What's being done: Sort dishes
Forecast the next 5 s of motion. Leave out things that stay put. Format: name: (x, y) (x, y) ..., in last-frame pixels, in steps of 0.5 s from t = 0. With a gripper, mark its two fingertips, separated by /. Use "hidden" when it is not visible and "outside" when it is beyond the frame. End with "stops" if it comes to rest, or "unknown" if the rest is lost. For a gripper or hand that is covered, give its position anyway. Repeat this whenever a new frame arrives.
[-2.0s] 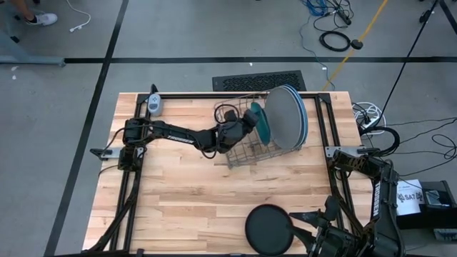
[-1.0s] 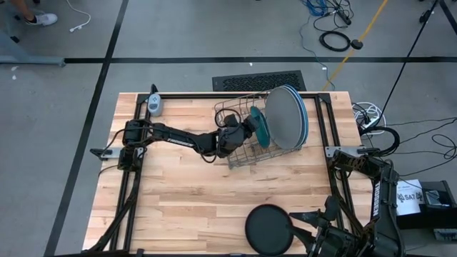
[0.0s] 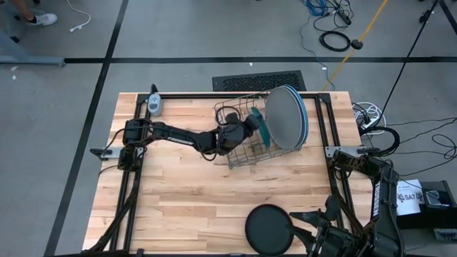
small teal plate: (261, 128) (264, 127) (270, 126) stops
robot's left gripper: (260, 117)/(262, 116) (262, 118)/(266, 114) (267, 119)/(271, 117) (270, 126)/(268, 130) (239, 171)/(239, 172) (232, 211)/(232, 211) (244, 217)/(238, 221) (249, 226)/(243, 228) (247, 227)/(241, 229) (251, 229)/(246, 230) (249, 230)/(247, 231)
robot's right gripper: (286, 224)/(290, 214) (286, 224)/(290, 214) (286, 224)/(290, 214) (286, 224)/(289, 214) (277, 214)/(281, 204) (258, 196)/(262, 187) (254, 195)/(258, 186) stops

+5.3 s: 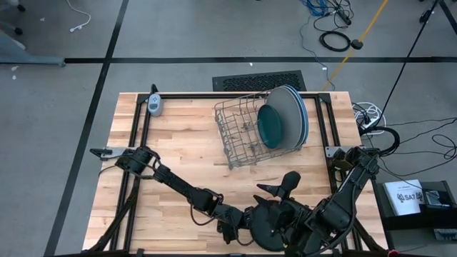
small black plate: (273, 226) (273, 221) (273, 216) (273, 213) (273, 213) (273, 213) (271, 211) (269, 209) (267, 210) stops
robot's left gripper: (251, 228)/(249, 228) (252, 226)/(252, 227) (258, 219)/(258, 219) (252, 210)/(250, 212) (252, 215)/(246, 219) (254, 218)/(248, 221) (252, 217)/(251, 218) (252, 221)/(252, 221) (248, 224)/(247, 225) stops

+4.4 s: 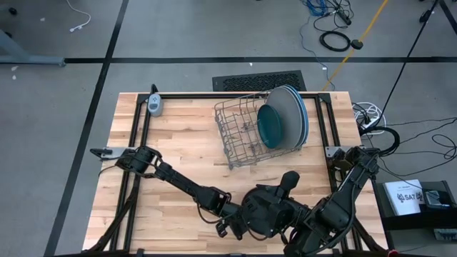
small black plate: (266, 211) (265, 209) (265, 208) (265, 207) (266, 207) (270, 205) (272, 200) (276, 171) (273, 145) (260, 132) (260, 129)
robot's left gripper: (248, 224)/(247, 225) (248, 222)/(246, 224) (248, 223)/(247, 225) (248, 224)/(247, 224) (251, 225)/(251, 225) (257, 224)/(257, 224) (259, 223)/(259, 223) (269, 208)/(269, 208) (275, 157)/(275, 157) (262, 131)/(262, 131) (258, 120)/(258, 120)
robot's right gripper: (254, 195)/(257, 185) (254, 195)/(257, 186) (254, 195)/(257, 186) (254, 195)/(257, 186) (254, 195)/(257, 185) (255, 201)/(257, 191) (259, 226)/(260, 215) (259, 210)/(263, 200) (266, 213)/(271, 204) (280, 227)/(284, 218) (284, 223)/(288, 214)

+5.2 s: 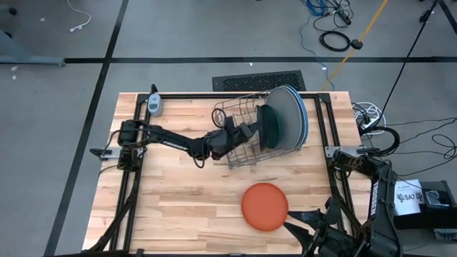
robot's left gripper: (261, 121)/(261, 121) (257, 121)/(257, 121) (256, 118)/(256, 118) (256, 119)/(256, 119) (256, 122)/(256, 122) (258, 124)/(259, 122) (259, 122)/(261, 119) (268, 147)/(265, 154) (247, 203)/(243, 212) (242, 214)/(237, 221) (252, 219)/(246, 224)
robot's right gripper: (284, 223)/(288, 214) (284, 223)/(288, 213) (284, 223)/(288, 213) (284, 223)/(288, 213) (284, 223)/(288, 213) (284, 223)/(288, 213) (284, 222)/(288, 213) (284, 223)/(288, 213) (274, 210)/(279, 201) (260, 207)/(263, 197) (260, 207)/(263, 198)

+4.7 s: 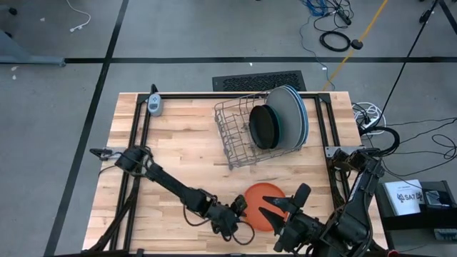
small orange plate: (266, 207) (269, 203) (273, 199) (279, 151) (272, 120) (255, 119) (249, 126) (247, 130) (248, 131) (250, 131) (252, 131)
robot's left gripper: (246, 216)/(240, 221) (252, 220)/(249, 222) (260, 219)/(260, 219) (277, 169)/(277, 169) (275, 133)/(275, 133) (248, 120)/(248, 120) (247, 126)/(247, 126) stops
robot's right gripper: (260, 207)/(263, 198) (260, 207)/(264, 198) (263, 210)/(266, 201) (285, 227)/(290, 218) (291, 233)/(296, 224) (296, 236)/(300, 226) (295, 231)/(300, 221) (295, 231)/(300, 221) (295, 231)/(300, 221) (293, 228)/(297, 218) (292, 227)/(297, 218)

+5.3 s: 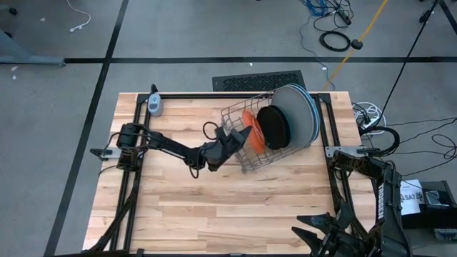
small orange plate: (253, 132) (254, 134) (256, 130) (259, 119) (260, 122) (260, 128) (269, 128) (277, 128) (275, 128) (267, 126) (268, 131)
robot's left gripper: (251, 127)/(251, 127) (253, 128)/(253, 128) (251, 126)/(251, 126) (248, 116)/(248, 116) (250, 113)/(250, 113) (251, 123)/(251, 123) (268, 127)/(268, 127) (277, 126)/(277, 126) (276, 125)/(276, 125) (270, 125)/(270, 125) (270, 128)/(270, 128)
robot's right gripper: (292, 227)/(297, 218) (292, 227)/(297, 218) (291, 227)/(296, 217) (272, 215)/(275, 205) (258, 197)/(261, 187) (271, 206)/(275, 197) (277, 213)/(280, 203) (285, 222)/(288, 212) (288, 224)/(292, 215) stops

